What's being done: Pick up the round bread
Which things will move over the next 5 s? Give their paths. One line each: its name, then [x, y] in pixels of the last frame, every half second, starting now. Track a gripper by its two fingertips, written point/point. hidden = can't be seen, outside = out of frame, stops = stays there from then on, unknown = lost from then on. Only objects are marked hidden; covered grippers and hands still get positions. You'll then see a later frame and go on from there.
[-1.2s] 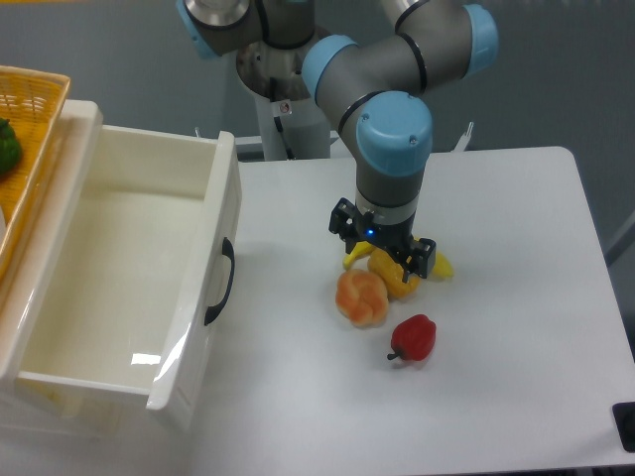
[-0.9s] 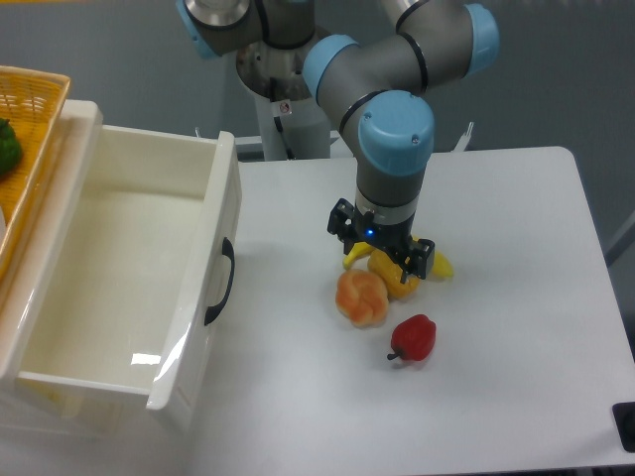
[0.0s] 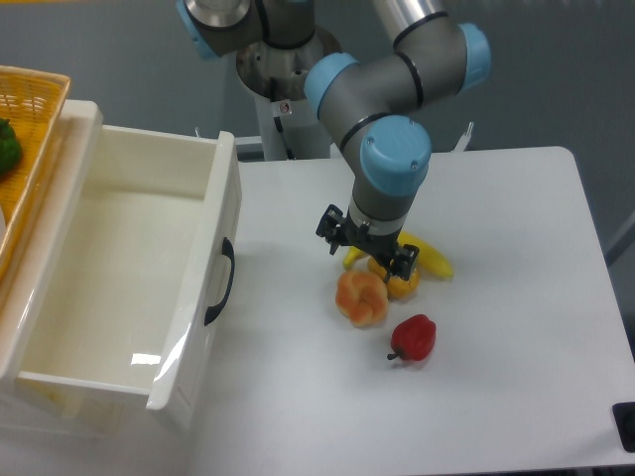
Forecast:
gripper: [386, 275]/[337, 249] [379, 288]/[333, 262] [382, 296]/[337, 271] [384, 301]/[340, 277] [390, 301]/[346, 277] [402, 297]/[357, 275] [402, 298]/[357, 276] [401, 300]/[356, 280] [392, 301]/[364, 288] [375, 295]/[375, 295] [379, 293]/[379, 293]

